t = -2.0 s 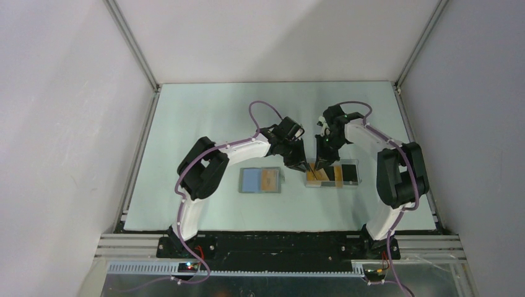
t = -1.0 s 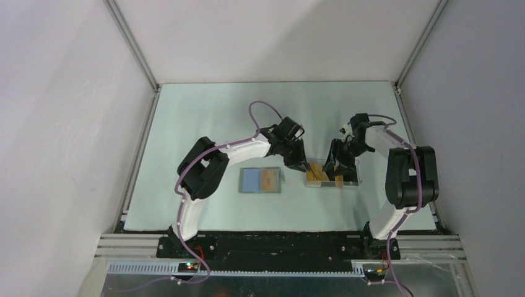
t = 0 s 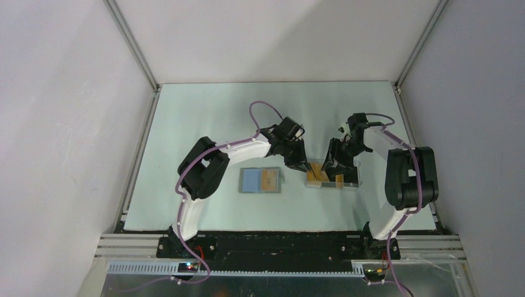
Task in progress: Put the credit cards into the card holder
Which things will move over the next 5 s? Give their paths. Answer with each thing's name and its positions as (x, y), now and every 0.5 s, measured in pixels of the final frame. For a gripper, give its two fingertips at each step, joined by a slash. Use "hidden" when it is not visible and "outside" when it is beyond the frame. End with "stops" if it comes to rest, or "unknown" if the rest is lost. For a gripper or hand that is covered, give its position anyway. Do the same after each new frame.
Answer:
orange credit card: (317, 172) (322, 173) (326, 174) (333, 176) stops
robot's right gripper: (322, 170)/(332, 174) (319, 171)/(328, 176) (313, 169)/(320, 174) (315, 171)/(327, 176) (318, 173)/(328, 177) (319, 174)/(327, 177) (319, 176)/(325, 178) (321, 177)/(321, 177) (322, 175)/(322, 175) (318, 173)/(318, 173) (311, 172)/(313, 173)

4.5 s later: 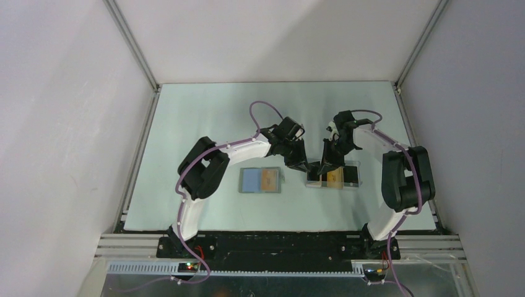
black credit card: (313, 171) (312, 169) (311, 166) (298, 166) (278, 176) (264, 182) (265, 183) (266, 182) (263, 180) (260, 180) (259, 180)
robot's left gripper: (308, 171)/(309, 170) (308, 170)/(309, 170) (299, 168)/(308, 167) (254, 155)/(267, 150) (231, 185)/(242, 181) (234, 183)/(243, 179) (236, 182)/(243, 179) stops
robot's right gripper: (318, 173)/(318, 173) (311, 172)/(313, 173) (310, 171)/(310, 171) (299, 154)/(299, 154) (263, 170)/(263, 170) (267, 183)/(267, 183) (267, 186)/(267, 186) (265, 182)/(265, 182) (262, 179)/(262, 179) (258, 180)/(258, 180) (256, 180)/(256, 180)

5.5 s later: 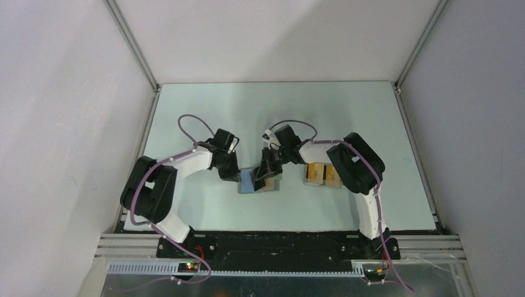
black credit card: (258, 179) (261, 177) (262, 176) (263, 174) (264, 172) (262, 173) (262, 174) (260, 175) (255, 176) (250, 179) (247, 180)
robot's right gripper: (256, 179)/(256, 179) (259, 177)/(259, 177) (260, 176)/(260, 176) (262, 173)/(262, 173) (261, 172)/(261, 172) (257, 174)/(258, 175) (254, 170)/(264, 171) (254, 173)/(263, 173) (247, 177)/(256, 176) stops

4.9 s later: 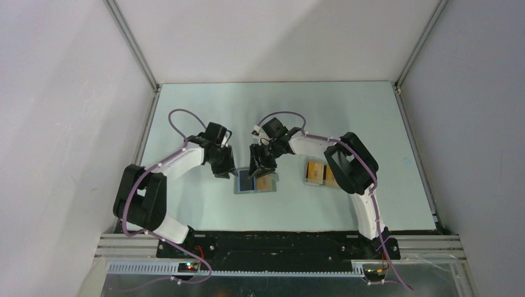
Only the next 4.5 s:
black credit card: (247, 180) (247, 180) (247, 180) (248, 180) (249, 180) (249, 180) (250, 180) (255, 179) (258, 178) hidden
robot's left gripper: (230, 177)/(236, 175) (237, 177)/(243, 174) (238, 178)/(244, 176) (240, 179)/(245, 177) (242, 178)/(247, 176) (240, 178)/(245, 176) (242, 179)/(246, 177) (248, 176)/(251, 174) (253, 173)/(256, 172) (263, 173)/(267, 172)
robot's right gripper: (248, 177)/(255, 178) (250, 178)/(255, 178) (246, 180)/(251, 181) (248, 180)/(251, 181) (250, 182)/(251, 182) (255, 180)/(256, 180) (269, 181)/(269, 181) (268, 183)/(268, 183) (266, 185)/(266, 185) (269, 181)/(269, 181)

